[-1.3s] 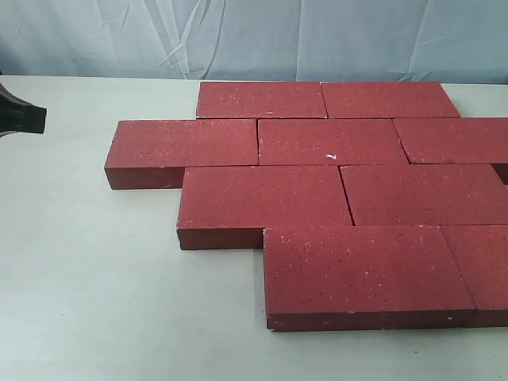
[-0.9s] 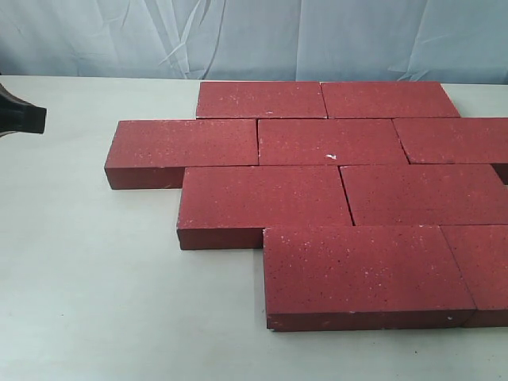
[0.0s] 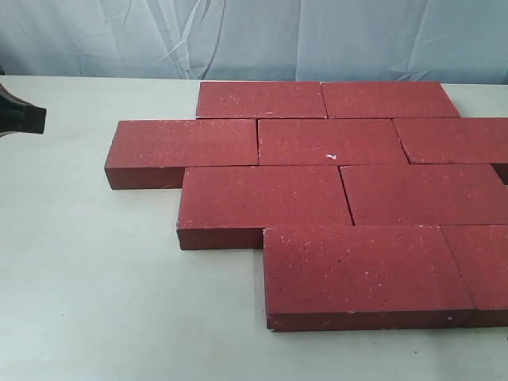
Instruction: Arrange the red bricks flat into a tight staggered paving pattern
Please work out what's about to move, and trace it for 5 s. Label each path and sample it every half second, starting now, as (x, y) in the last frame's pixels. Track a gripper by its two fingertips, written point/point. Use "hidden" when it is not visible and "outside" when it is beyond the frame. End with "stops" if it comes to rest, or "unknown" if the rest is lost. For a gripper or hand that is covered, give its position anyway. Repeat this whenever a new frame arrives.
robot's left gripper: (38, 117)/(38, 117) (38, 117)/(38, 117) (38, 117)/(38, 117) (38, 117)/(38, 117) (38, 117)/(38, 117) (23, 101)/(24, 101) outside outside outside outside outside

